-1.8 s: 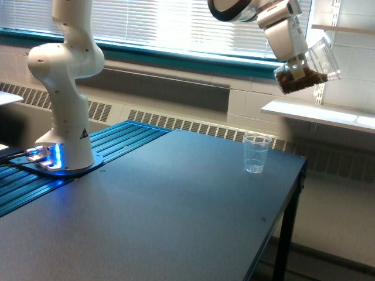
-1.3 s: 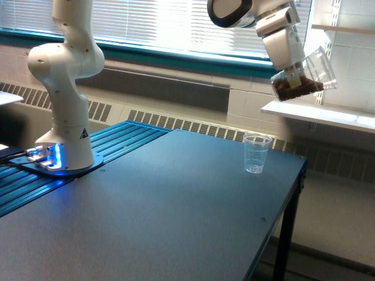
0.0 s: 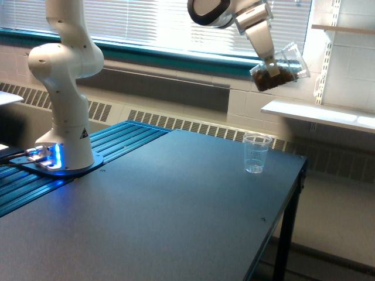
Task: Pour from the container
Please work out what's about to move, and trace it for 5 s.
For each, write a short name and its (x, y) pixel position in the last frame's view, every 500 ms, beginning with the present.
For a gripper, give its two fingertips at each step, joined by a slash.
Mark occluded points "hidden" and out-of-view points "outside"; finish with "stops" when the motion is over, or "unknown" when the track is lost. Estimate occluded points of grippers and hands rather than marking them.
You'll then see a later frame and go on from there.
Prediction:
clear plastic beaker: (280, 68) (269, 71) (255, 76) (243, 87) (238, 96) (242, 99) (247, 101) (247, 106) (241, 108) (234, 112) (237, 111)
dark brown beans: (274, 78) (262, 81) (248, 85) (238, 95) (233, 103) (237, 107) (242, 109) (242, 113) (237, 116) (230, 120) (233, 119)
gripper: (276, 75)/(276, 75) (265, 77)/(264, 77) (251, 80)/(251, 80) (240, 92)/(239, 92) (235, 100)/(235, 100) (233, 109)/(232, 108) (243, 107)/(242, 107) (244, 110)/(243, 110) (239, 112)/(238, 112) (231, 116)/(230, 116) (232, 116)/(231, 116)

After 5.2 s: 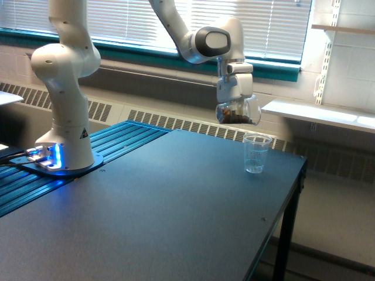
clear plastic beaker: (238, 111) (240, 113) (241, 112) (241, 114) (241, 115) (241, 116) (242, 117) (242, 118) (243, 118) (244, 115) (245, 115)
dark brown beans: (235, 118) (237, 121) (239, 125) (242, 132) (244, 139) (246, 145) (248, 150) (249, 154) (251, 157) (253, 161) (255, 163)

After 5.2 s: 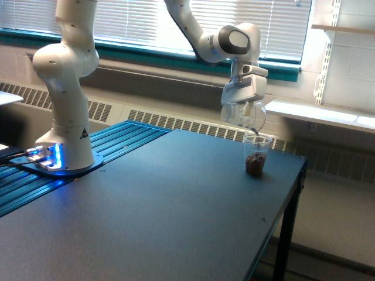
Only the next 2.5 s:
clear plastic beaker: (244, 115) (244, 115) (243, 115) (242, 115) (239, 116) (235, 118)
gripper: (241, 116)/(239, 116) (241, 116)/(239, 116) (240, 116)/(238, 116) (239, 115)/(237, 115) (236, 118)/(234, 118) (231, 119)/(230, 119)

